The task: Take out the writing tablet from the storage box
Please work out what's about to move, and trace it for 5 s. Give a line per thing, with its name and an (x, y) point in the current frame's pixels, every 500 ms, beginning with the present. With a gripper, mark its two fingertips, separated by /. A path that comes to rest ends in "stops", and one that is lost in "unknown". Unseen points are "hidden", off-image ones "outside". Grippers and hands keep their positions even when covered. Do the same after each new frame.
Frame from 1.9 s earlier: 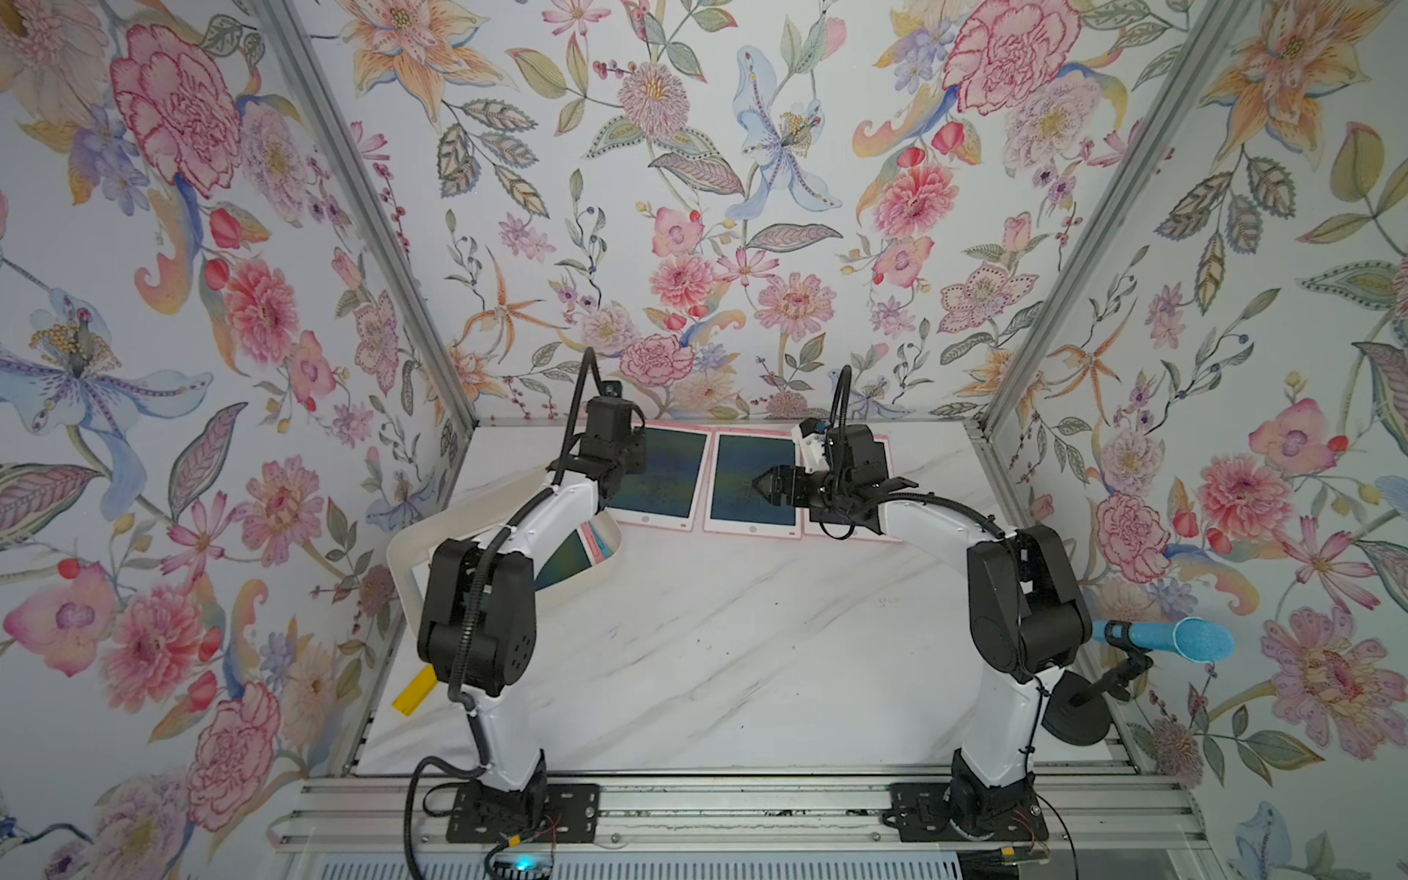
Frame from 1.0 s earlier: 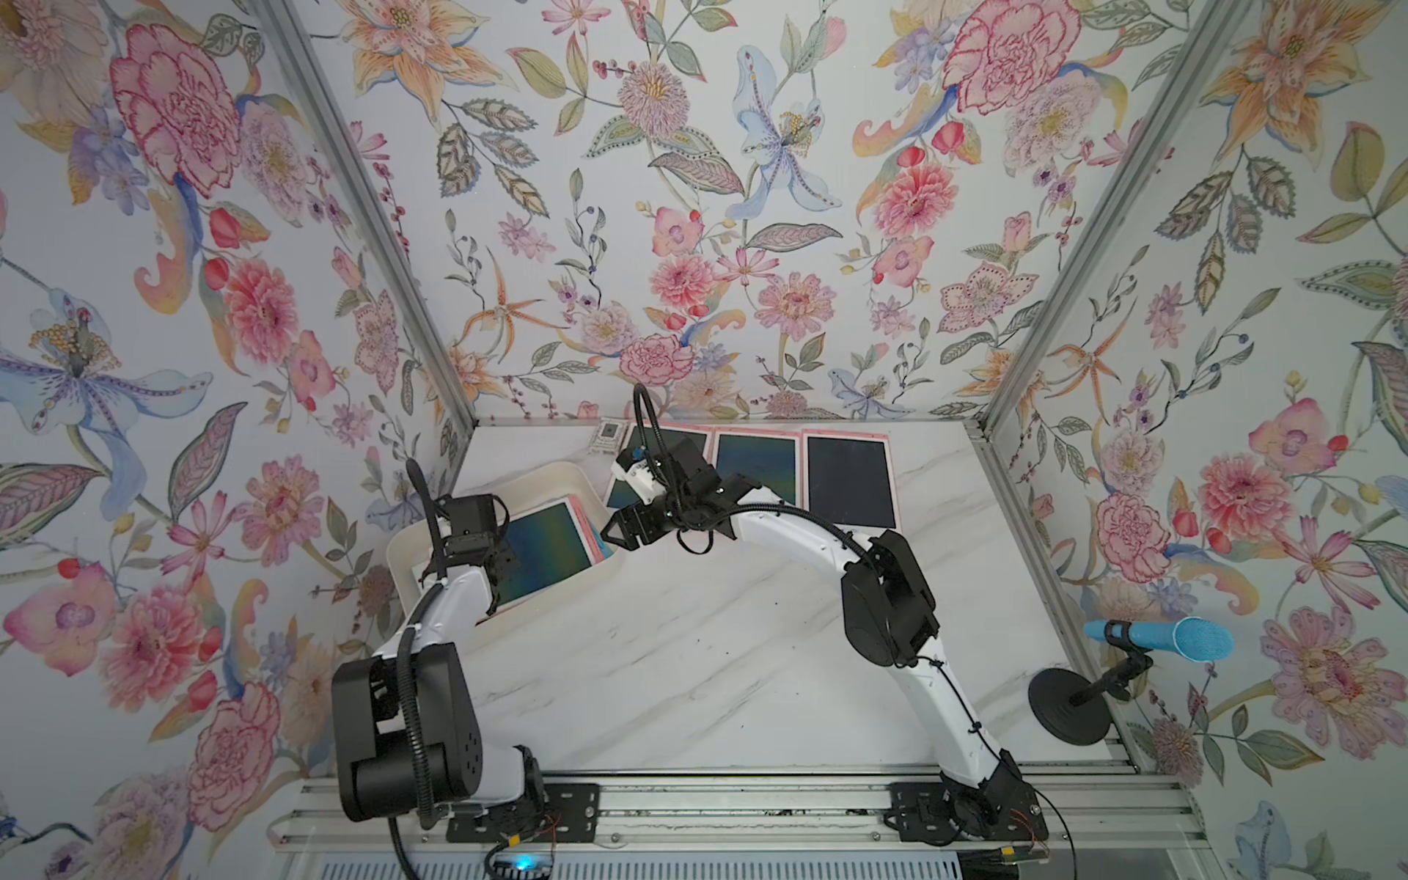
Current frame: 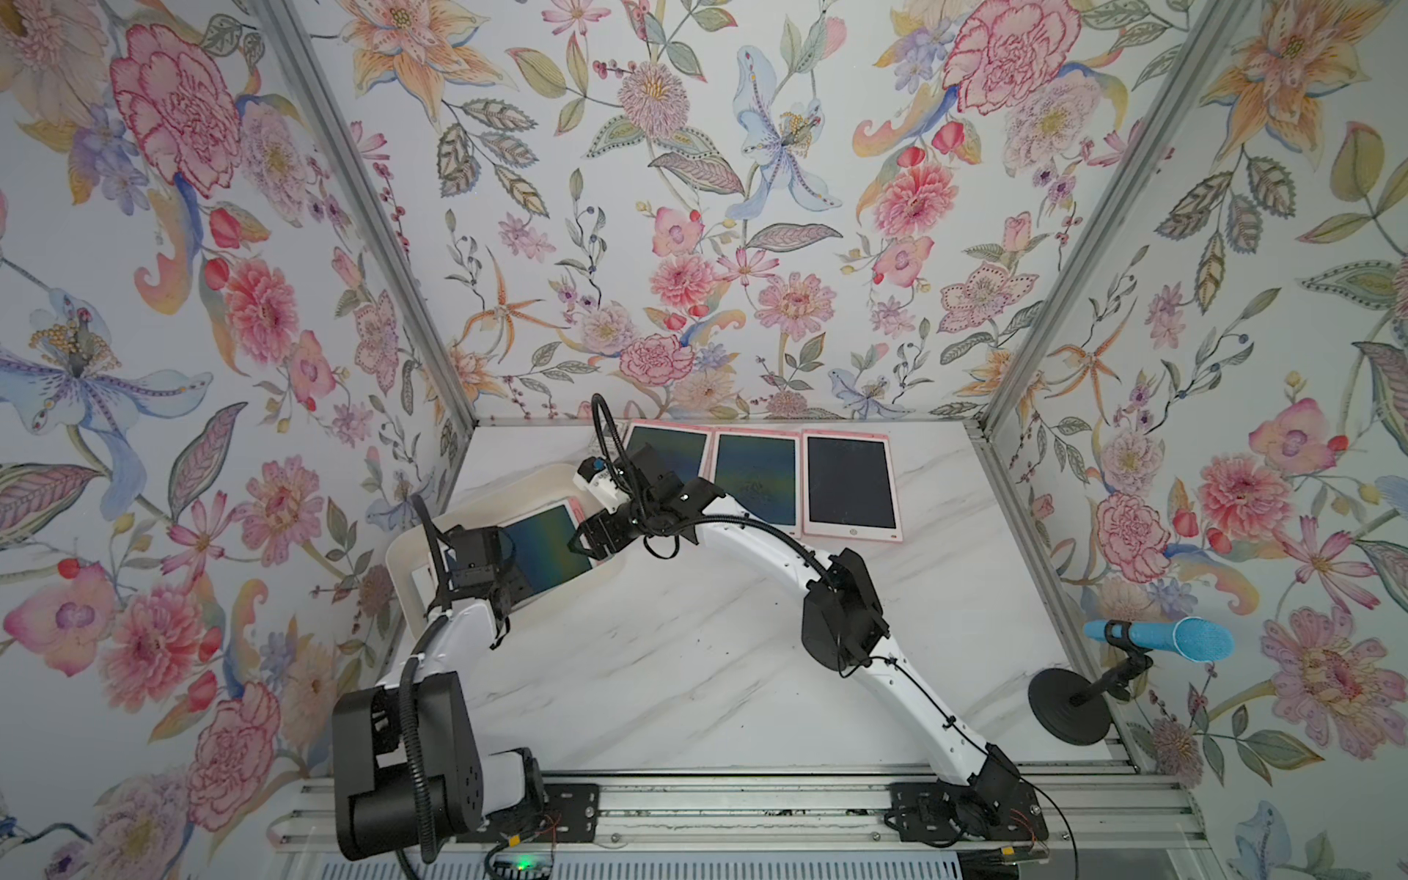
pink writing tablet: (515, 563) (515, 563) (515, 563) (517, 562) (524, 561) (535, 559) (547, 553) (551, 544) stops
cream storage box: (502, 552) (502, 552) (502, 552) (503, 552) (506, 552) (514, 551) (525, 549) stops
robot's left gripper: (483, 596)/(512, 578) (428, 579)/(456, 556) (433, 592)/(459, 571) (443, 583)/(468, 563) (446, 583)/(470, 563) (456, 584)/(479, 564) (483, 587)/(504, 567) (477, 565)/(496, 546) (478, 549)/(495, 531) (486, 537)/(501, 521) (499, 545)/(511, 531)
robot's right gripper: (570, 547)/(596, 529) (568, 551)/(594, 532) (568, 551)/(594, 532) (580, 543)/(606, 523) (599, 515)/(626, 499) (596, 541)/(617, 529) (613, 526)/(628, 519) stops

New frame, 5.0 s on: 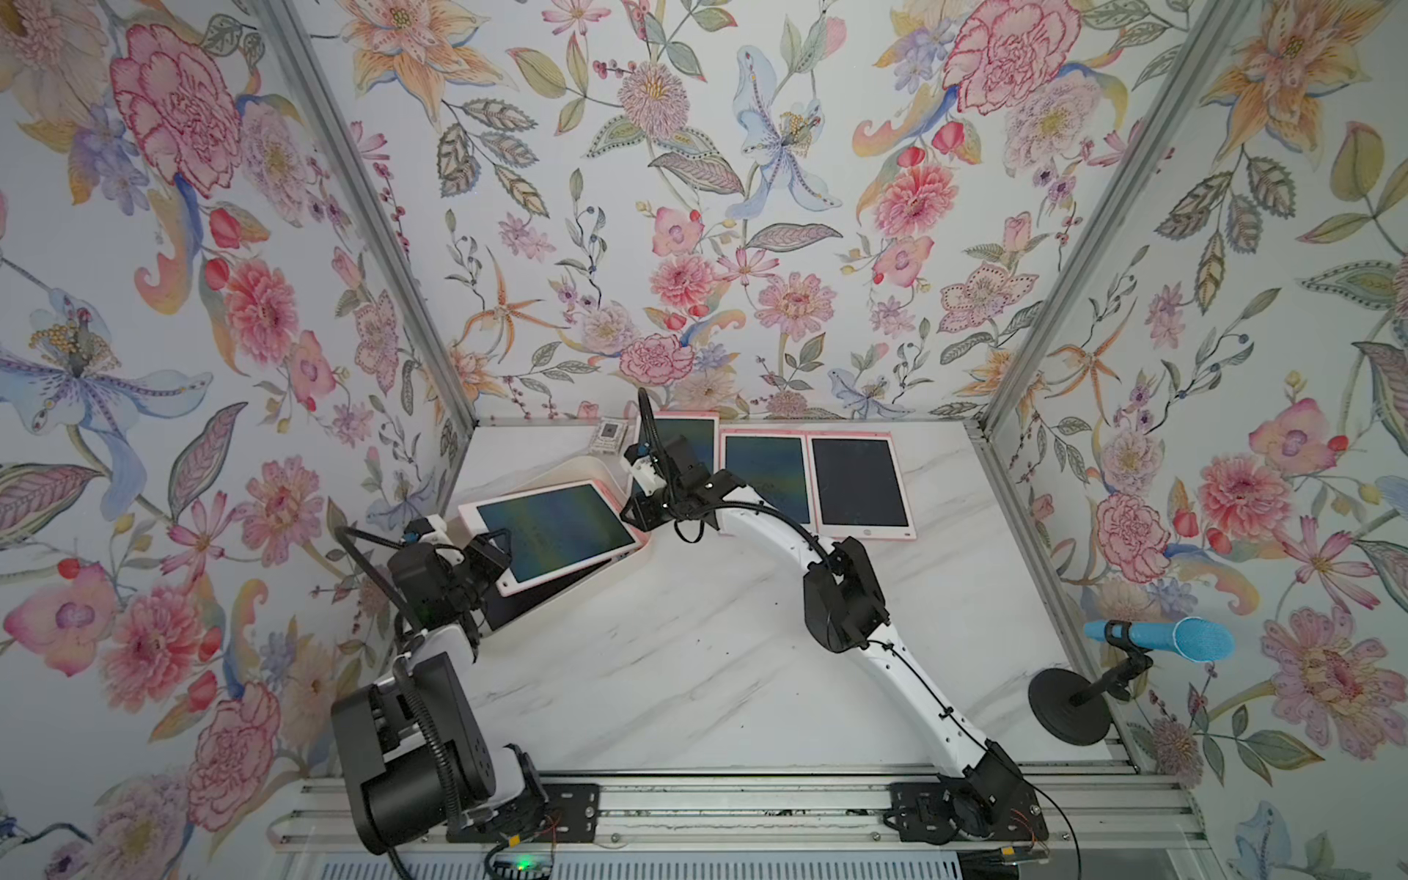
pink writing tablet: (552, 535) (537, 537) (523, 539) (516, 531) (495, 506) (530, 469) (578, 480) (605, 484) stops
cream storage box: (530, 546) (517, 556) (504, 565) stops
white writing tablet: (526, 563) (513, 572) (502, 581) stops
robot's left gripper: (499, 545)/(511, 531) (504, 536)/(506, 533) (475, 544)/(476, 542) (467, 530)/(468, 528) (452, 510)/(453, 508) (486, 478)/(487, 476) (553, 484)/(554, 482) (558, 498)/(558, 496) (562, 505)/(562, 503) (565, 501)/(565, 499) (574, 512)/(575, 511)
robot's right gripper: (618, 519)/(627, 515) (616, 523)/(627, 518) (591, 538)/(606, 530) (592, 501)/(615, 487) (621, 506)/(642, 499) (643, 514)/(658, 516) (665, 512)/(672, 520) (667, 513)/(671, 523) (663, 510)/(666, 522) (658, 492)/(660, 502) (658, 488)/(658, 491)

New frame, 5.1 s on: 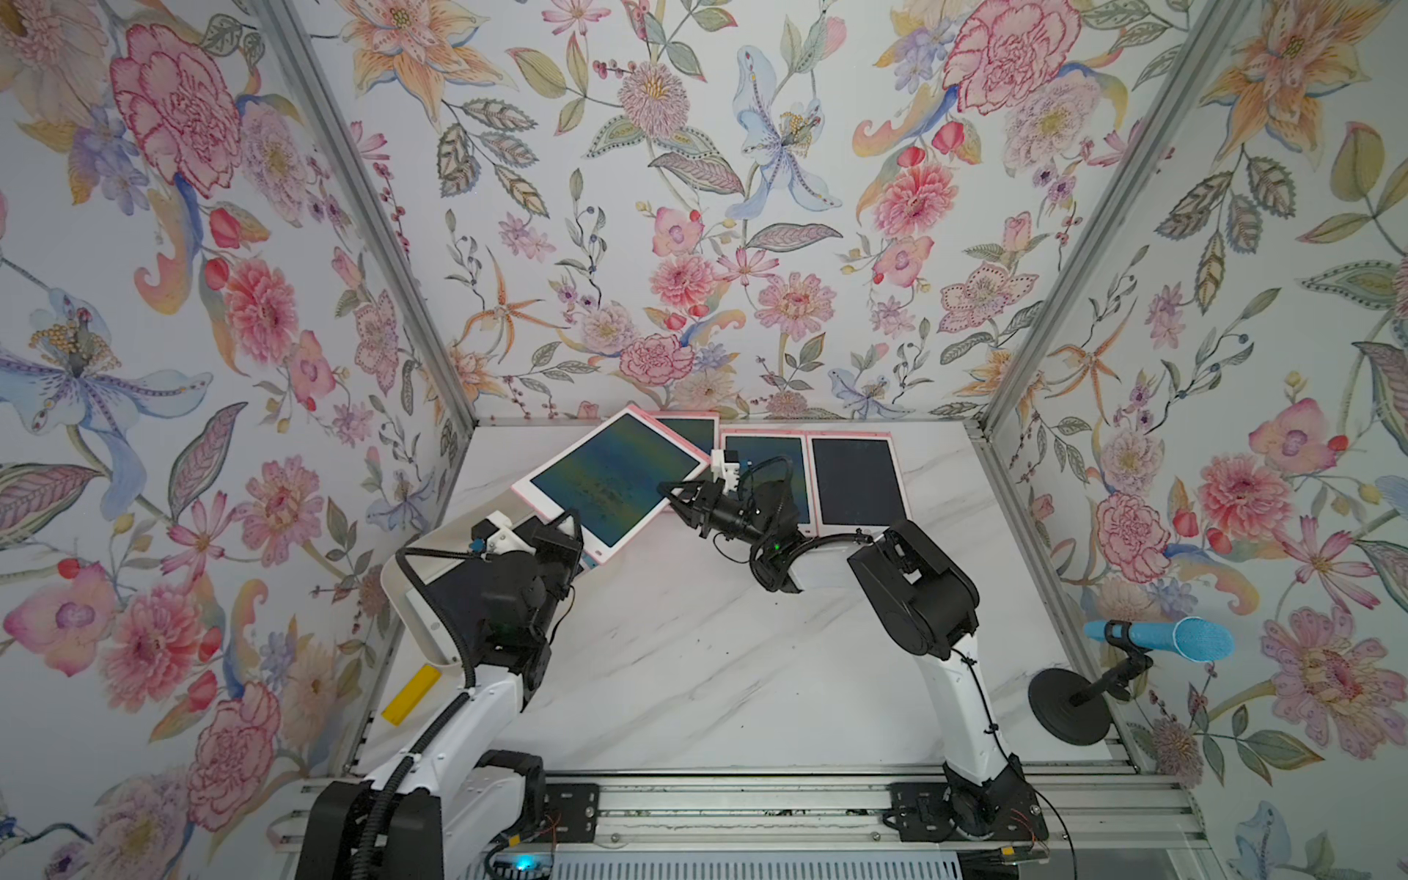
pink writing tablet: (614, 482) (642, 484) (717, 475) (755, 511) (793, 546) (817, 572) (821, 583) (833, 587) (850, 587) (872, 591) (892, 598)
robot's left gripper: (576, 513)/(576, 511) (589, 539)/(596, 522) (596, 540)/(610, 523) (645, 512)/(666, 504) (696, 528)/(717, 525) (723, 553)/(744, 552) (753, 563)/(773, 564) (777, 581)/(798, 584) (795, 596)/(816, 601) (817, 601)/(837, 606) (841, 623)/(860, 628)
robot's right gripper: (660, 485)/(660, 488) (686, 477)/(686, 478) (760, 463)/(760, 464) (826, 503)/(826, 504) (849, 540)/(849, 541) (856, 554)/(856, 555) (864, 566)/(864, 566) (871, 568)/(874, 573) (882, 571)/(889, 581) (898, 565)/(911, 578) (909, 560)/(929, 580)

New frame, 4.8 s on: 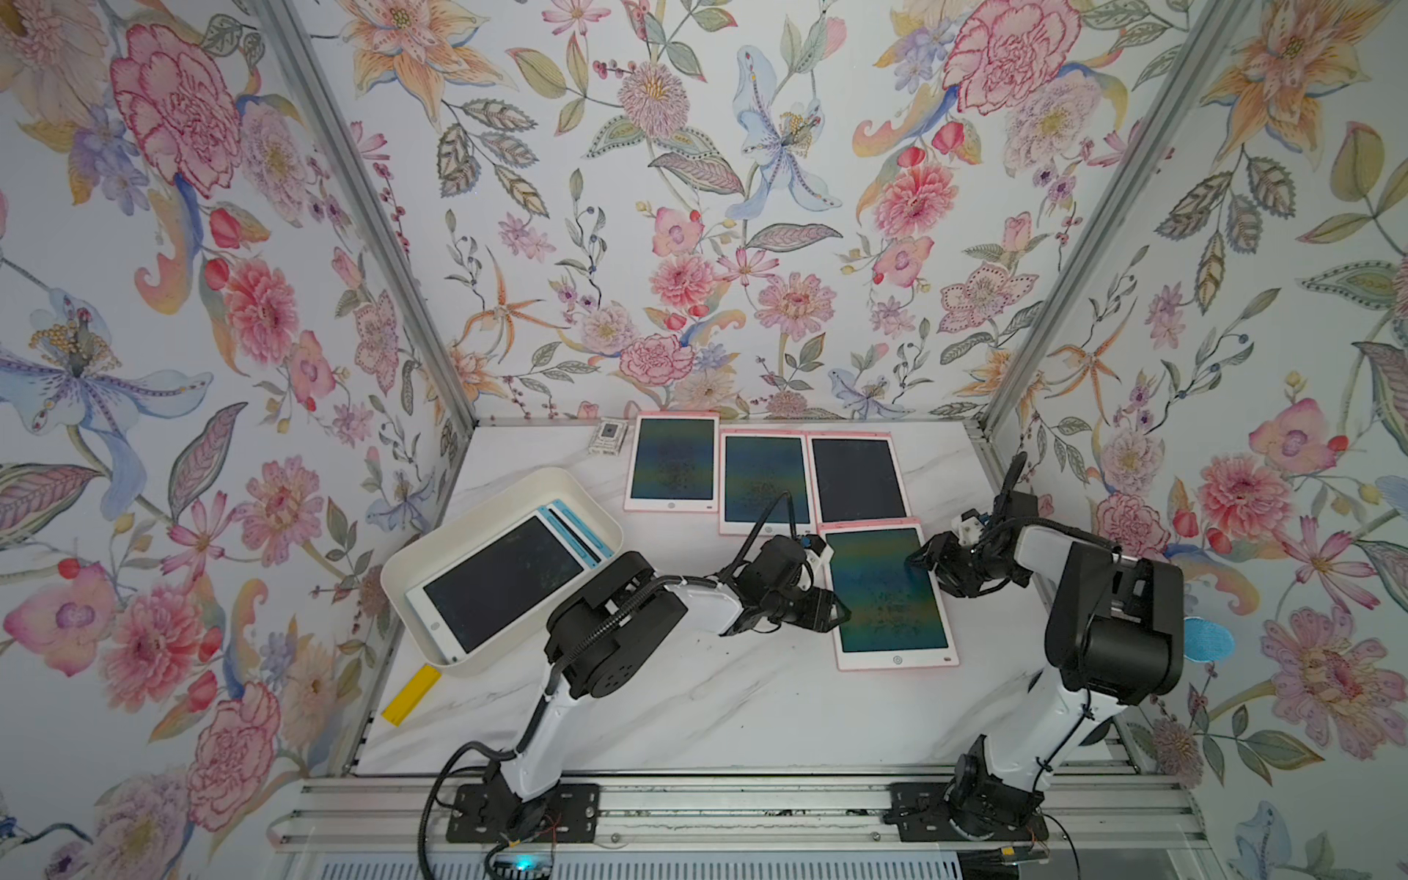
pink writing tablet: (887, 594) (898, 603) (897, 607) (895, 607) (895, 609) (895, 613) stops
robot's left gripper: (830, 612)/(850, 617) (844, 628)/(863, 634) (837, 626)/(857, 631) (819, 599)/(839, 601) (832, 590)/(852, 592) (833, 591)/(852, 594) (839, 613)/(859, 616) (828, 597)/(847, 598) (830, 579)/(849, 580) (794, 575)/(814, 575) (673, 479)/(703, 478)
robot's right gripper: (906, 563)/(923, 580) (911, 562)/(935, 583) (914, 564)/(940, 588) (912, 565)/(940, 589) (910, 571)/(939, 594) (912, 576)/(941, 599) (912, 580)/(942, 602) (913, 583)/(943, 605) (914, 584)/(945, 606) (925, 576)/(964, 602) (852, 475)/(891, 486)

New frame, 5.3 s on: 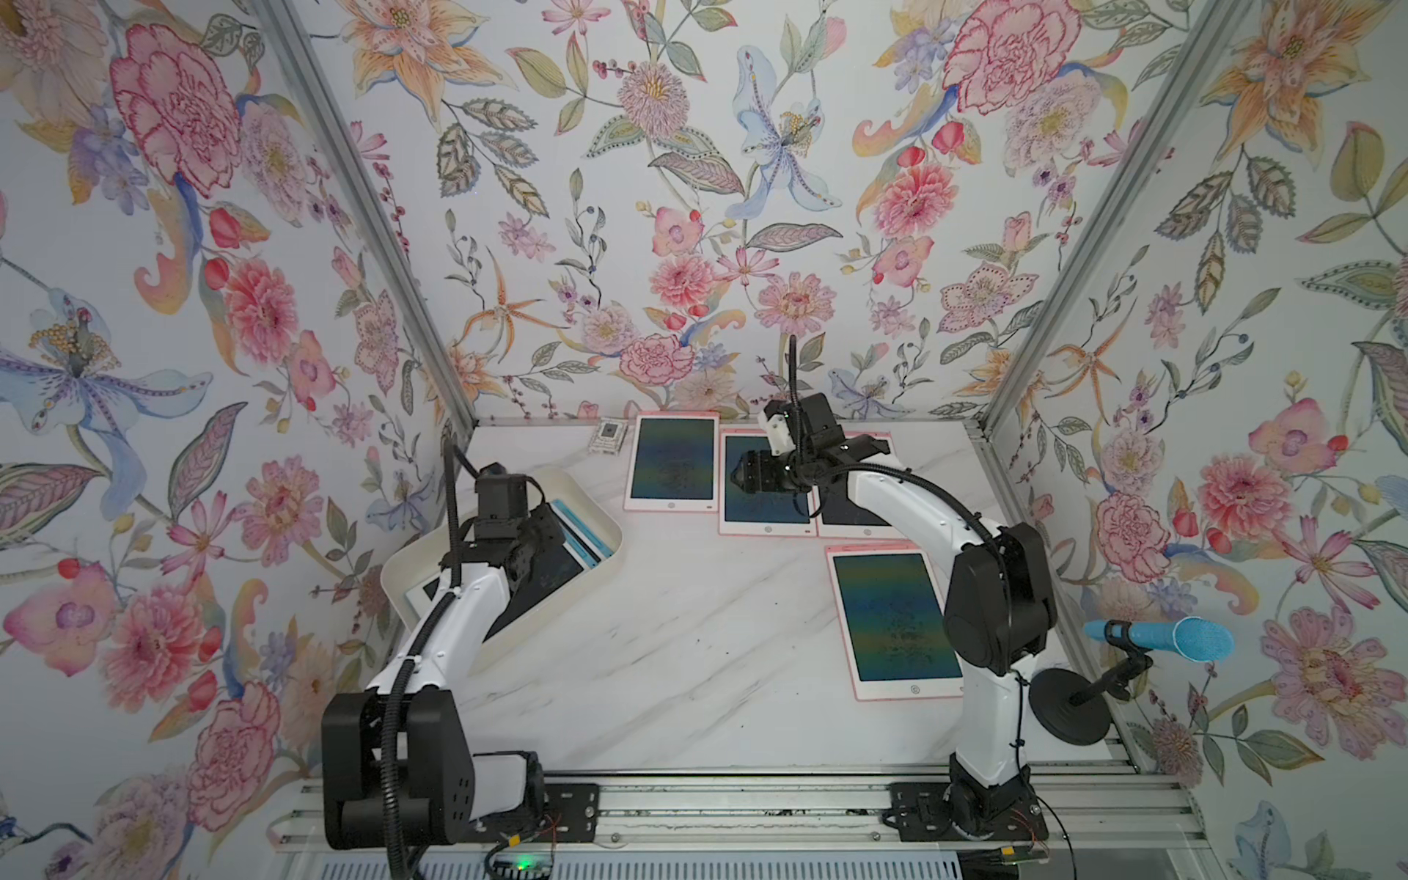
cream storage box: (502, 565) (502, 565) (502, 565) (523, 577) (554, 612) (556, 614) stops
white writing tablet: (499, 583) (499, 583) (499, 583) (517, 594) (543, 623) (545, 625) stops
robot's left gripper: (525, 533)/(555, 520) (501, 564)/(527, 548) (556, 565)/(579, 553) (587, 587)/(609, 578) (611, 638)/(631, 628) (586, 617)/(611, 603) (521, 616)/(551, 596) (479, 626)/(513, 599) (476, 641)/(511, 612) stops
robot's right gripper: (734, 477)/(768, 478) (613, 490)/(638, 482) (599, 507)/(621, 498) (600, 513)/(622, 503) (609, 532)/(634, 519) (622, 541)/(647, 529) (608, 583)/(630, 573) (602, 590)/(627, 580) (608, 604)/(639, 592) stops

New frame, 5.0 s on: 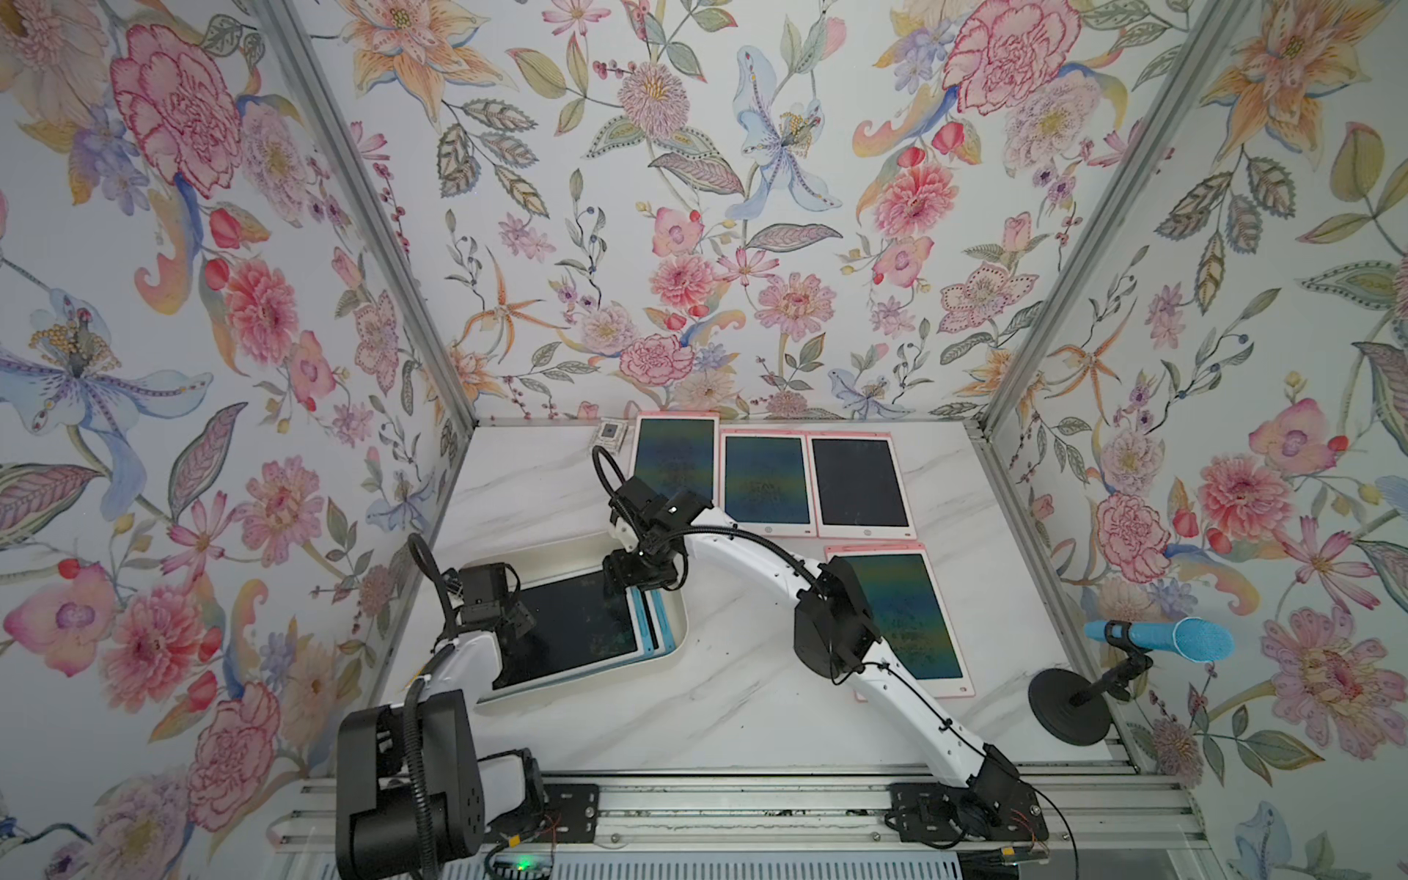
robot's right gripper: (605, 599)/(637, 592) (591, 596)/(614, 599) (587, 609)/(606, 612) (611, 591)/(639, 585) (613, 596)/(643, 587) (614, 596)/(646, 586) (611, 592)/(637, 589) (586, 605)/(607, 608) (605, 588)/(626, 584) (637, 542)/(661, 535) (647, 568)/(670, 562)

